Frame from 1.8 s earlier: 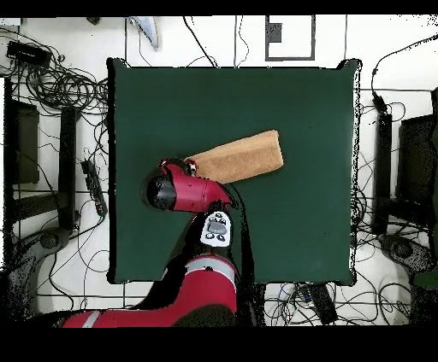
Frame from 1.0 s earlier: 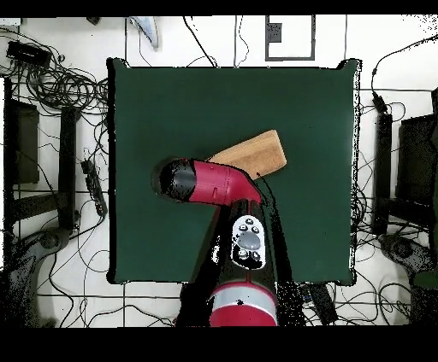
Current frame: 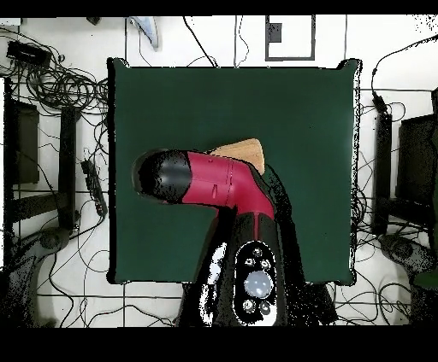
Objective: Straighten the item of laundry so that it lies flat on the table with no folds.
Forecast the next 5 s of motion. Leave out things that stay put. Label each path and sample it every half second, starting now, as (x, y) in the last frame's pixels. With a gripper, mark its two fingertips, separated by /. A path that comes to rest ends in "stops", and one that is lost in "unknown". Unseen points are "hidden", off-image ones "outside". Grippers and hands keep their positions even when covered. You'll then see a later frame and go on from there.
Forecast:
tan towel: (221, 164) (203, 170) (188, 174) (186, 168) (181, 167) (178, 160) (165, 157) (152, 163) (154, 156) (187, 152) (206, 152)
gripper: (187, 167)/(187, 167) (181, 173)/(181, 173) (175, 177)/(175, 177) (172, 174)/(172, 174) (170, 167)/(170, 167) (169, 151)/(169, 151) (143, 146)/(143, 146) (125, 163)/(125, 163) (160, 153)/(160, 153) (248, 150)/(248, 150) (261, 162)/(261, 162)

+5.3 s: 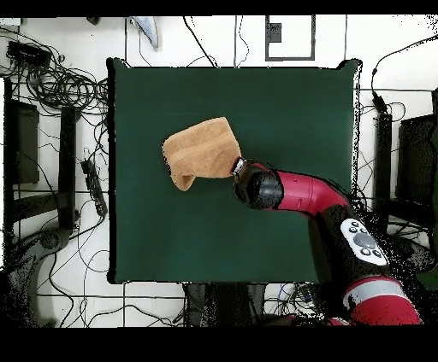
tan towel: (203, 152) (207, 151) (221, 152) (231, 149) (240, 145) (247, 142) stops
gripper: (247, 164)/(247, 164) (260, 156)/(260, 156) (280, 141)/(280, 141) (286, 131)/(286, 131) (292, 117)/(292, 117) (296, 111)/(296, 111) (298, 108)/(298, 108) stops

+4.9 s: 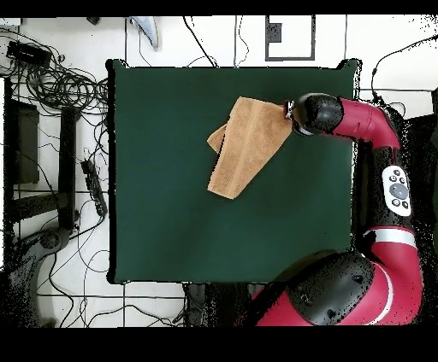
gripper: (297, 107)/(297, 107) (294, 104)/(296, 105) (289, 102)/(302, 103) (284, 100)/(298, 100) (271, 91)/(285, 90) (250, 81)/(265, 79) (239, 87)/(254, 85) (237, 97)/(250, 96) (236, 92)/(249, 92) (237, 91)/(240, 90) (239, 90)/(239, 90)

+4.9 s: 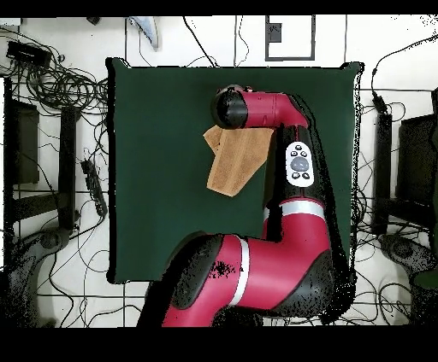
tan towel: (246, 138) (246, 138) (246, 138) (246, 138) (246, 138) (246, 138) (246, 138) (246, 138) (246, 132) (247, 123) (247, 123)
gripper: (239, 90)/(239, 90) (239, 91)/(239, 91) (246, 95)/(246, 95) (264, 94)/(264, 94) (260, 101)/(263, 101) (248, 103)/(261, 103) (240, 103)/(253, 103) (237, 108)/(250, 108) (237, 101)/(250, 101) (244, 89)/(244, 89) (244, 89)/(244, 89)

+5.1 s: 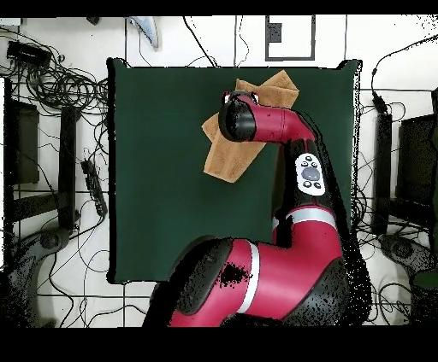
tan towel: (247, 123) (248, 127) (250, 128) (254, 127) (267, 130) (282, 137) (282, 138) (281, 140) (281, 142) stops
gripper: (243, 91)/(243, 91) (243, 105)/(243, 105) (251, 109)/(251, 109) (274, 118)/(274, 118) (330, 136)/(330, 136) (340, 157)/(340, 157) (334, 155)/(334, 155) (318, 152)/(318, 152) (315, 161)/(315, 161) stops

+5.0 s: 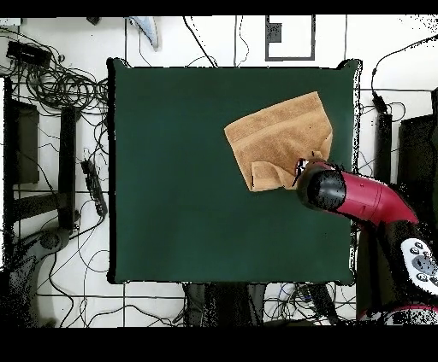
tan towel: (282, 143) (284, 149) (288, 159) stops
gripper: (317, 164)/(317, 164) (316, 175)/(316, 175) (318, 188)/(318, 188) (311, 190)/(325, 194) (312, 189)/(327, 193) (293, 179)/(307, 182) (278, 161)/(291, 164) (278, 155)/(291, 158) (278, 156)/(291, 159) (278, 157)/(290, 160) (275, 159)/(287, 162)

